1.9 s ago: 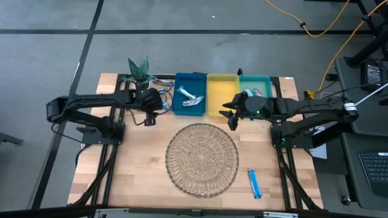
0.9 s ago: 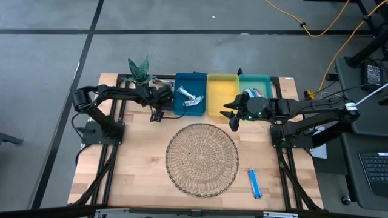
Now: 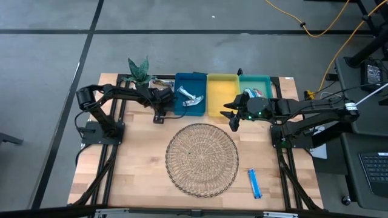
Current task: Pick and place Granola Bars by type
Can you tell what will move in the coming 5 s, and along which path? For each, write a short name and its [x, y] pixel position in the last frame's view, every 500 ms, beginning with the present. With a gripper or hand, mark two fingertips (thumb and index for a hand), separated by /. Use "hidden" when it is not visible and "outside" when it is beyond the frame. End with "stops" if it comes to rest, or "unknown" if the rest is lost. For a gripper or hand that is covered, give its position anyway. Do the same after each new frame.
blue and white granola bar: hidden hidden [172, 116] [175, 113] [177, 105] [179, 92] [184, 83] [189, 77] [197, 74] [197, 80] hidden
robot's left gripper: [166, 110]/[166, 113] [169, 117]/[169, 118] [172, 120]/[172, 121] [176, 116]/[176, 117] [179, 104]/[179, 105] [180, 89]/[181, 90] [186, 73]/[186, 74] [191, 70]/[191, 70] [198, 73]/[199, 74] [197, 80]/[198, 80] [194, 85]/[194, 85]
robot's right gripper: [221, 112]/[224, 106] [221, 112]/[224, 106] [221, 112]/[224, 106] [221, 111]/[224, 105] [220, 110]/[223, 104] [220, 107]/[223, 100] [221, 100]/[224, 93] [221, 99]/[224, 92] [222, 97]/[225, 90] stops

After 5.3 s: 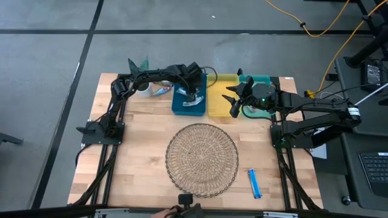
hand on the left: [172, 216]/[176, 209] [175, 217]/[178, 207] [177, 215]/[179, 203] [160, 213]/[163, 200] [146, 211]/[150, 197] [145, 207]/[149, 193] [143, 204]/[148, 189] [143, 203]/[148, 188] [143, 204]/[148, 191] [143, 205]/[148, 194] [145, 205]/[149, 194]
robot's left gripper: [195, 90]/[195, 91] [194, 92]/[194, 96] [198, 78]/[198, 84] [177, 79]/[178, 85] [172, 76]/[173, 82] [171, 73]/[172, 79] [170, 78]/[171, 83] [169, 80]/[170, 86] [169, 84]/[169, 85] [168, 85]/[168, 85] [171, 81]/[171, 81]

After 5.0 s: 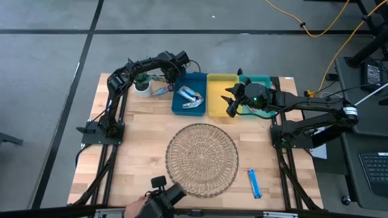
dark brown granola bar: [162, 79] [171, 70] hidden hidden hidden hidden hidden hidden [218, 108] stops
hand on the left: [145, 205]/[149, 194] [149, 206]/[154, 196] [165, 213]/[170, 204] outside outside outside outside outside outside outside outside
robot's left gripper: [171, 81]/[171, 81] [177, 73]/[177, 73] [191, 67]/[191, 67] [213, 72]/[213, 72] [224, 86]/[224, 86] [229, 99]/[229, 99] [227, 105]/[227, 105] [223, 111]/[223, 111] [222, 107]/[222, 111] [223, 92]/[223, 97] [216, 79]/[217, 84]
robot's right gripper: [222, 96]/[226, 90] [222, 96]/[226, 90] [225, 97]/[229, 91] [240, 93]/[245, 87] [248, 93]/[253, 87] [249, 95]/[253, 89] stops

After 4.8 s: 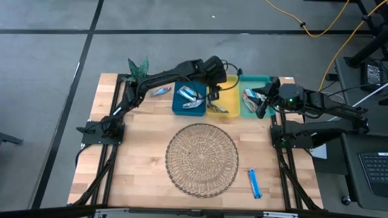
light blue and pink granola bar: [162, 91] [162, 91] [162, 91] [162, 91] [162, 91] [162, 91] [162, 91] [162, 91] [162, 91] [164, 88] [169, 80]
robot's left gripper: [221, 82]/[221, 88] [207, 76]/[208, 81] [188, 79]/[189, 84] [178, 76]/[179, 80] [170, 83]/[172, 87] [168, 90]/[170, 94] [168, 86]/[169, 92] [167, 87]/[168, 93] [166, 89]/[167, 92] [166, 88]/[166, 89] [173, 74]/[173, 75]

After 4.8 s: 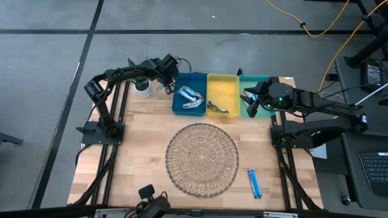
light blue and pink granola bar: [165, 85] [176, 72] [187, 71] [195, 80] [198, 88] [198, 91] [199, 92] [200, 93] [200, 92] [203, 93] [218, 91]
robot's left gripper: [169, 81]/[170, 82] [178, 66]/[179, 66] [189, 62]/[190, 62] [196, 74]/[196, 74] [200, 84]/[201, 85] [200, 84]/[201, 85] [201, 85]/[201, 86] [203, 82]/[203, 83] [203, 82]/[203, 84] [192, 82]/[193, 89] [185, 88]/[187, 94]
robot's right gripper: [240, 96]/[244, 90] [240, 96]/[244, 90] [234, 90]/[237, 83] [215, 98]/[215, 87] [207, 98]/[205, 86] [200, 96]/[196, 84] [201, 104]/[193, 92] [199, 103]/[194, 95] [196, 98]/[195, 96] [197, 100]/[195, 98] [214, 96]/[213, 94]

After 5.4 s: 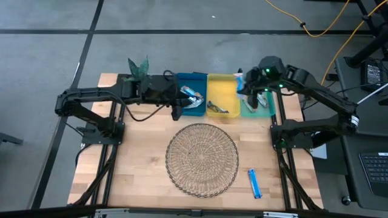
light blue and pink granola bar: [241, 87] [261, 83] hidden hidden [261, 101] stops
robot's left gripper: [190, 97]/[192, 102] [195, 106]/[196, 111] [195, 105]/[195, 112] [195, 105]/[195, 112] [196, 106]/[195, 112] [196, 106]/[195, 112] [196, 106]/[195, 112] [196, 106]/[195, 112] [194, 107]/[194, 113] [193, 104]/[193, 111] [192, 97]/[192, 103]
robot's right gripper: [237, 92]/[237, 90] [258, 90]/[259, 88] [260, 87]/[262, 86] [258, 102]/[260, 101] [259, 106]/[261, 105] [258, 106]/[262, 105] [259, 106]/[266, 103] [260, 100]/[266, 97] [259, 120]/[263, 117] [250, 144]/[254, 138] [249, 166]/[255, 160]

